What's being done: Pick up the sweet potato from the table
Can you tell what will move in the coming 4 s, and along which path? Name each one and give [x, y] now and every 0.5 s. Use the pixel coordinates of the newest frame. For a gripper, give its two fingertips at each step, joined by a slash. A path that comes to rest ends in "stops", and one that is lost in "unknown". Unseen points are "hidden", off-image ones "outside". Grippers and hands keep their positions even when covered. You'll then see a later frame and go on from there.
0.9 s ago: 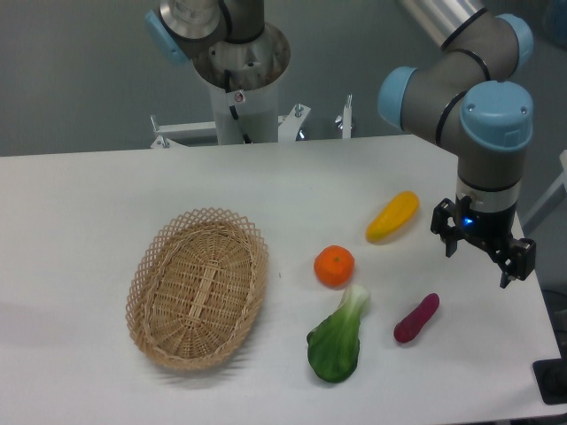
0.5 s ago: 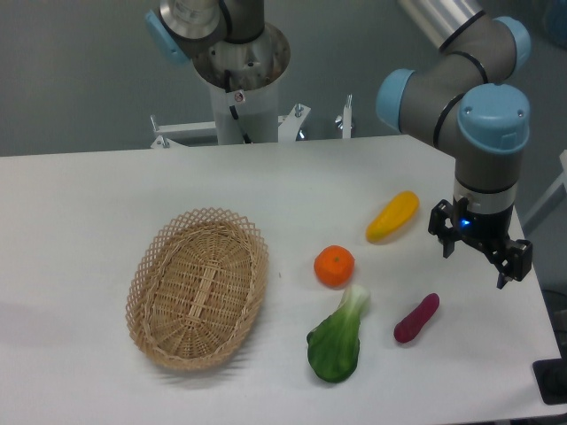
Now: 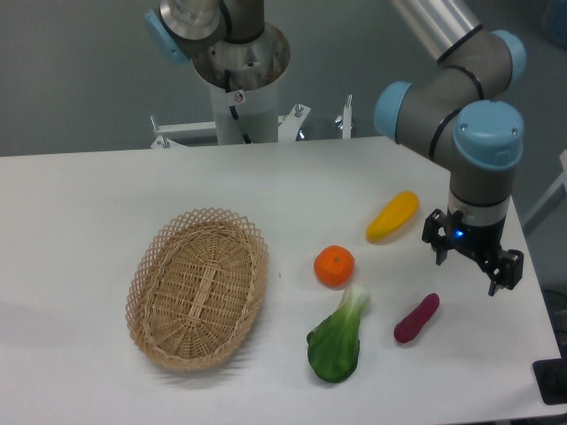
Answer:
purple sweet potato: [416, 319] [416, 319] [416, 319] [416, 319] [418, 320] [421, 322] [426, 320] [405, 316] [377, 318]
gripper: [494, 287]/[445, 259] [472, 316]/[427, 288] [455, 311]/[413, 284] [449, 314]/[411, 290] [436, 312]/[417, 301] [436, 312]/[427, 306] [450, 314]/[439, 309] [428, 302]/[415, 298] [391, 308]/[377, 304]

